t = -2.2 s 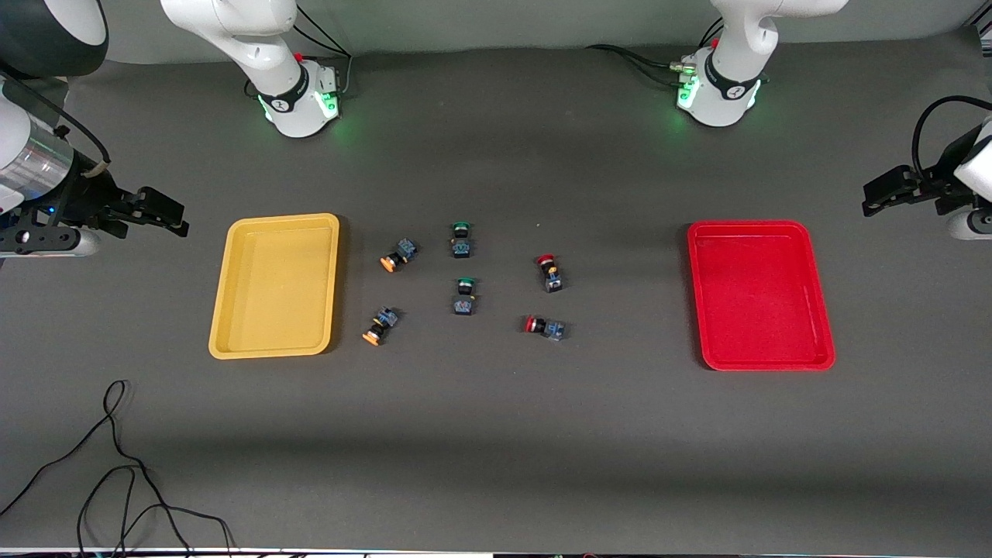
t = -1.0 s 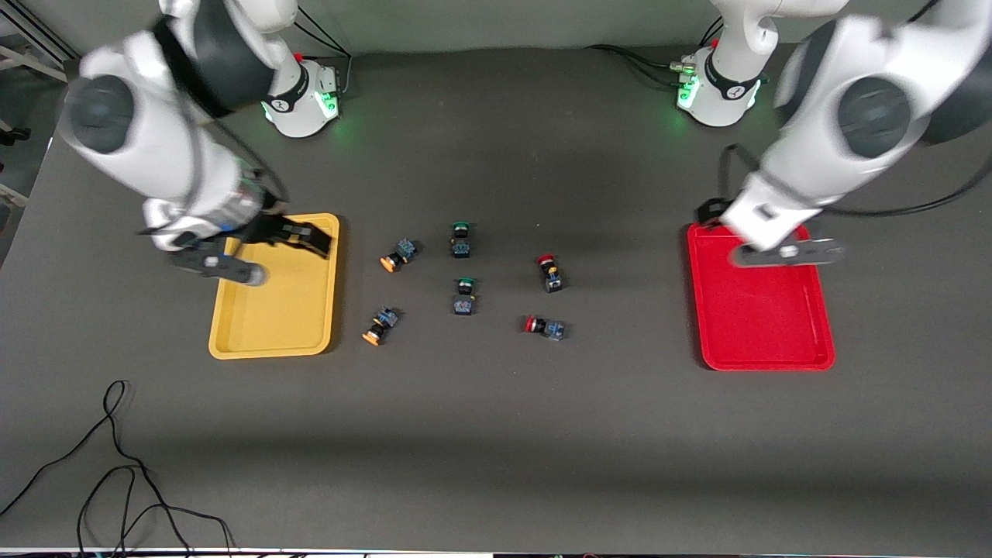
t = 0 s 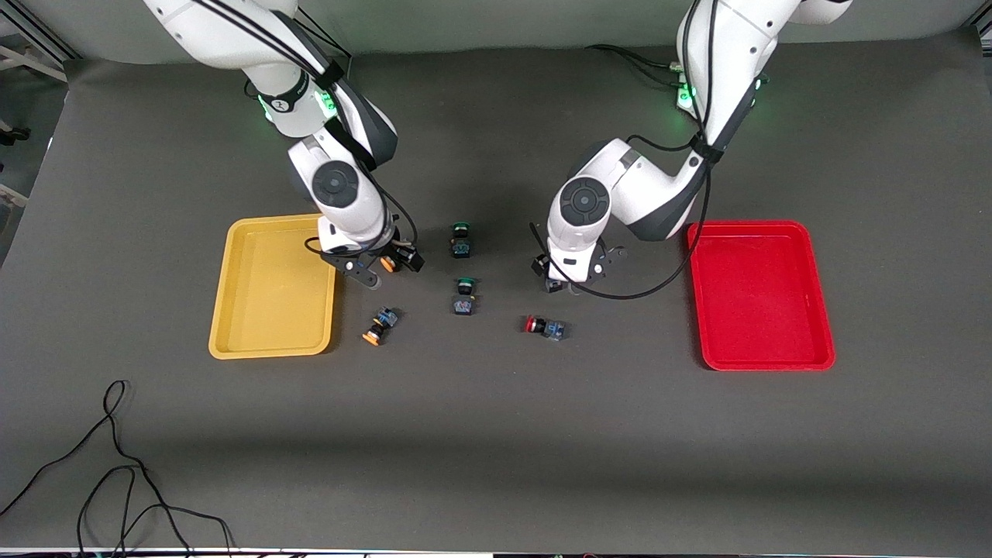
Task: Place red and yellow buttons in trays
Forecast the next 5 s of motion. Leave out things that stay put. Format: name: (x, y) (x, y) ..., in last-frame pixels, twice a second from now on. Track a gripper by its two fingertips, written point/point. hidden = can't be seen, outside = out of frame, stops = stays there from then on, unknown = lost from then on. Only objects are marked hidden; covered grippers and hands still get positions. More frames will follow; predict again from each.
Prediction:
yellow push button: (398, 256) (398, 256) (398, 256) (371, 257) (325, 258) (279, 260) (273, 265) (285, 268) (285, 268) (285, 268) hidden
red push button: (550, 273) hidden hidden hidden hidden (759, 236) (743, 245) (728, 261) (727, 268) (727, 268) hidden
robot's left gripper: (546, 267)/(577, 242) (536, 268)/(565, 247) (543, 268)/(557, 258) (563, 268)/(578, 257) (657, 239)/(677, 228) (743, 214)/(766, 206) (740, 237)/(760, 233) (722, 251)/(740, 247) (743, 249)/(790, 238) (737, 227)/(796, 216) (601, 271)/(645, 244)
robot's right gripper: (379, 247)/(412, 266) (383, 245)/(413, 265) (389, 248)/(411, 263) (390, 257)/(402, 266) (346, 255)/(360, 266) (242, 258)/(257, 266) (270, 262)/(283, 269) (260, 260)/(289, 275) (229, 281)/(264, 297) (261, 280)/(301, 300) (326, 290)/(365, 312)

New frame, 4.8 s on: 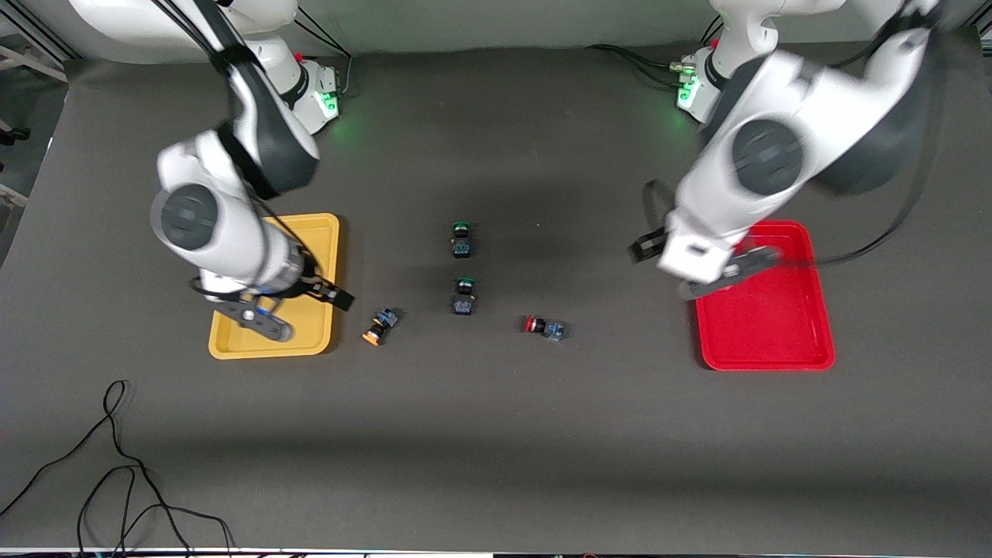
yellow push button: (380, 325) (380, 325) (380, 325) (365, 324) (298, 310) (242, 299) (253, 306) (274, 312) (282, 315) stops
red push button: (544, 327) (544, 327) (544, 327) (547, 323) (562, 312) (655, 275) (757, 247) (772, 266) (774, 279) (765, 290) (759, 298)
robot's left gripper: (646, 255)/(696, 232) (546, 301)/(579, 270) (542, 341)/(566, 308) (544, 341)/(566, 314) (550, 335)/(559, 324) (627, 297)/(642, 286) (792, 234)/(812, 228) (791, 272)/(808, 269) (766, 288)/(781, 286) (766, 291)/(801, 286) (799, 268)/(853, 262)
robot's right gripper: (304, 282)/(345, 303) (355, 303)/(390, 322) (369, 305)/(397, 320) (370, 318)/(382, 325) (313, 291)/(326, 300) (223, 279)/(237, 286) (264, 301)/(275, 307) (273, 304)/(288, 313) (240, 300)/(273, 318) (165, 247)/(209, 258) (111, 207)/(165, 208)

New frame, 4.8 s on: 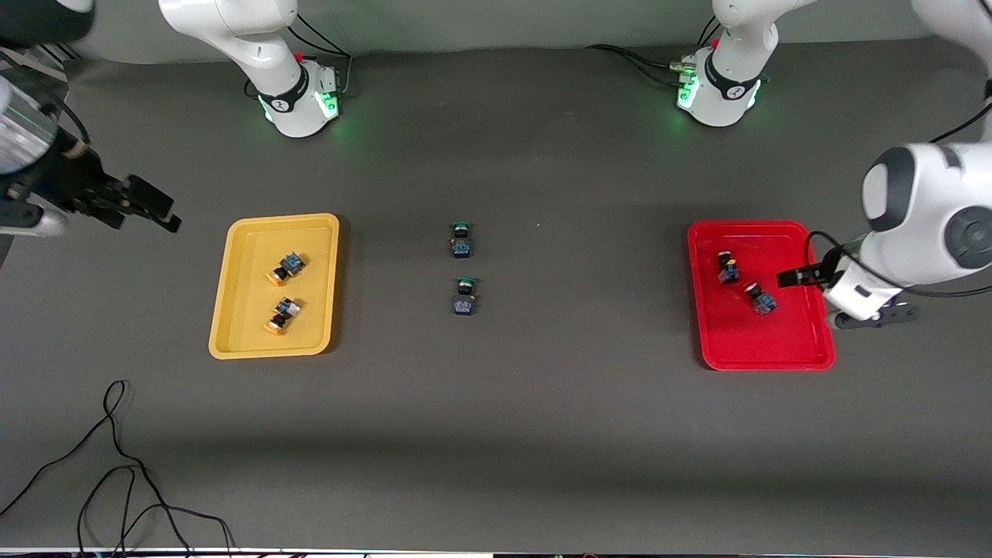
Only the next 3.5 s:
robot's left gripper: (784, 282)/(831, 275) (814, 248)/(876, 242) (852, 240)/(919, 238) (863, 241)/(933, 242) (860, 240)/(929, 242) (870, 231)/(941, 233) (875, 219)/(946, 222) unknown
robot's right gripper: (123, 224)/(175, 227) (113, 200)/(167, 201) (112, 194)/(168, 193) (101, 195)/(160, 193) stops

